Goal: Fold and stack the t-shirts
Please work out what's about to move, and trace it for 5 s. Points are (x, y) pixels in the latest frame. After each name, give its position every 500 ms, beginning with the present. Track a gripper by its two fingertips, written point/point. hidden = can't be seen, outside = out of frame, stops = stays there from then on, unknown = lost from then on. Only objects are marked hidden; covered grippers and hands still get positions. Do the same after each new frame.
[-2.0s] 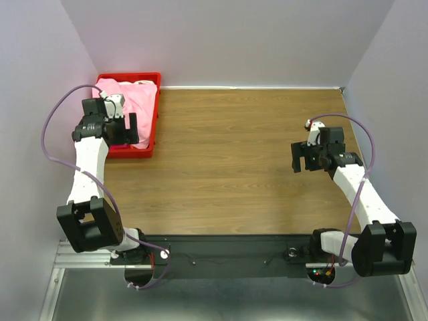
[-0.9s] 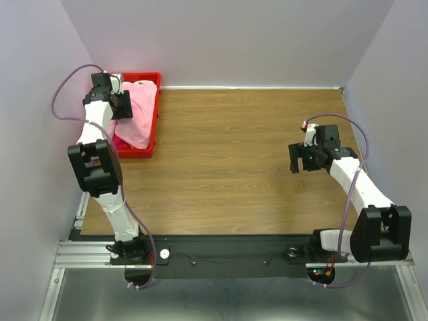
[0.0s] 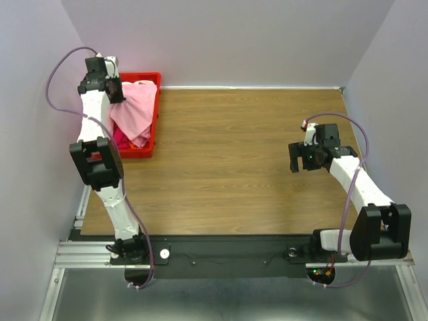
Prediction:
pink t-shirt: (132, 111) (164, 104) (206, 97) (148, 66) (113, 74) (118, 110) (124, 124) (114, 126) (110, 124) (110, 124) (109, 112)
white t-shirt: (135, 107) (157, 119) (184, 134) (192, 120) (150, 113) (136, 122) (139, 126) stops
robot's left gripper: (122, 100)/(122, 100) (145, 56)/(145, 56) (208, 45)/(208, 45) (125, 9)/(125, 9) outside (109, 81)/(109, 81) (117, 108)/(127, 110) (125, 127)/(137, 132) (130, 141)/(140, 149) (128, 137)/(128, 137) (85, 48)/(85, 48)
robot's right gripper: (291, 167)/(313, 164) (290, 158)/(311, 154) (291, 145)/(313, 141) (289, 145)/(311, 141) (287, 147)/(308, 142) (286, 147)/(307, 143) (285, 151)/(305, 146) (285, 156)/(305, 151) stops

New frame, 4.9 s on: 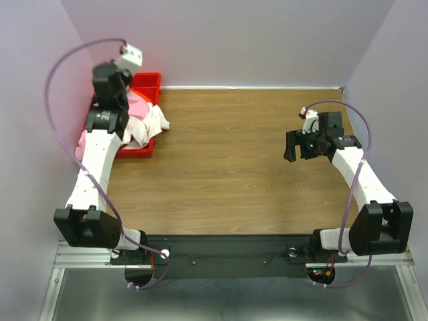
pink t-shirt: (109, 119) (110, 86) (105, 64) (155, 97) (214, 138) (241, 157) (241, 157) (229, 160) (224, 167) stops
robot's left gripper: (104, 74)/(104, 74) outside outside outside (234, 79)/(242, 86) (194, 141)/(206, 156) (204, 175)/(210, 186) (182, 176)/(182, 176) (180, 154)/(187, 167) (187, 161)/(194, 173) (187, 161)/(195, 172)
robot's right gripper: (284, 156)/(305, 152) (285, 156)/(305, 152) (284, 156)/(305, 152) (285, 154)/(305, 150) (307, 138)/(330, 135) (292, 149)/(309, 146) (277, 170)/(290, 167) (289, 174)/(289, 174) (276, 161)/(285, 156) (229, 171)/(238, 163) (247, 157)/(247, 157)

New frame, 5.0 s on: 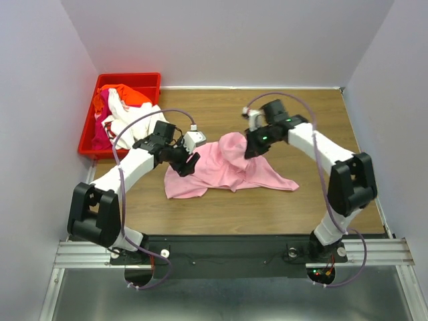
pink t-shirt: (224, 167) (227, 167) (227, 167) (227, 167) (227, 167) (227, 167) (227, 167) (227, 167) (227, 167) (228, 167) (226, 142)
robot's left gripper: (187, 161)/(195, 172) (197, 164)/(203, 175) (198, 164)/(204, 174) (198, 163)/(205, 175) (198, 163)/(205, 175) (213, 171)/(216, 182) (231, 179)/(228, 193) (233, 178)/(226, 190) (236, 176)/(231, 186) (234, 170)/(234, 170) (173, 84)/(173, 84)
robot's right gripper: (247, 157)/(247, 157) (277, 171)/(283, 173) (281, 168)/(284, 166) (272, 180)/(275, 176) (273, 181)/(277, 177) (277, 175)/(277, 175) (279, 168)/(279, 168) (282, 169)/(282, 169) (283, 169)/(283, 169) (289, 164)/(289, 164) (319, 112)/(319, 112)

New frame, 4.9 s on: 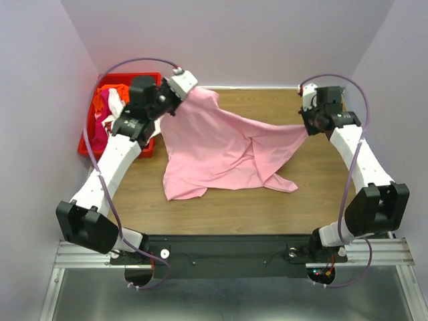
pink t-shirt: (223, 147) (235, 122) (240, 128) (240, 166) (240, 186) (241, 178) (243, 179) (245, 186) (245, 190) stops
robot's left gripper: (184, 92)/(184, 92) (156, 74)/(156, 74) (109, 96)/(109, 96) (150, 101)/(150, 101) (184, 119)/(184, 119) (187, 115)/(187, 115) (183, 130)/(183, 130) (184, 152)/(184, 152) (186, 167)/(186, 167) (184, 172)/(188, 180) (179, 154)/(184, 161)
robot's right gripper: (311, 127)/(311, 127) (349, 80)/(349, 80) (425, 73)/(425, 73) (350, 96)/(350, 96) (310, 122)/(310, 122) (305, 117)/(305, 117) (311, 119)/(311, 119) (309, 130)/(309, 130) (308, 144)/(308, 144) (305, 152)/(313, 144) (305, 126)/(313, 120)

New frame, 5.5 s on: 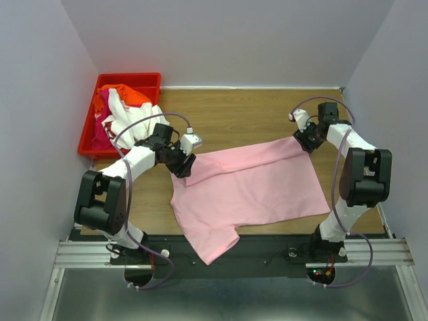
pink t-shirt: (245, 191) (245, 191) (245, 191) (245, 190) (244, 185) (244, 178) (245, 183) stops
robot's left gripper: (184, 167)/(191, 175) (185, 168)/(192, 174) (182, 167)/(189, 172) (188, 167)/(188, 167) (186, 132)/(186, 132) (181, 106)/(181, 106) (180, 133)/(180, 133) (184, 161)/(184, 161) (177, 165)/(183, 172) (175, 140)/(183, 147) (178, 147)/(180, 148)
robot's right gripper: (303, 149)/(310, 142) (304, 153)/(309, 147) (305, 156)/(310, 148) (307, 153)/(308, 151) (308, 137)/(308, 137) (308, 119)/(308, 119) (307, 132)/(307, 132) (307, 138)/(307, 138) (304, 151)/(311, 142) (300, 129)/(309, 122) (301, 136)/(301, 136)

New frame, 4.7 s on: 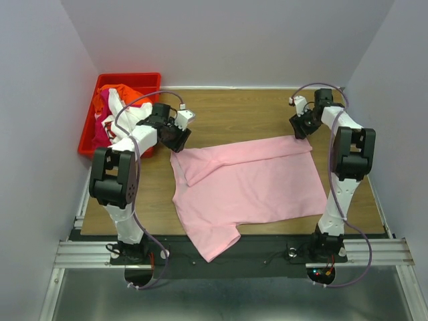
pink t-shirt: (245, 187) (245, 182) (246, 173) stops
robot's left gripper: (175, 142)/(183, 149) (178, 144)/(178, 144) (179, 127)/(183, 130) (200, 124)/(202, 126) (212, 138)/(215, 141) (220, 144)/(222, 146) (219, 143)/(223, 149) (214, 133)/(220, 140) (219, 147)/(222, 152) (223, 155)/(226, 160) (207, 143)/(208, 145)
robot's right gripper: (296, 137)/(305, 130) (302, 135)/(302, 135) (302, 130)/(309, 125) (303, 127)/(307, 124) (301, 132)/(304, 131) stops

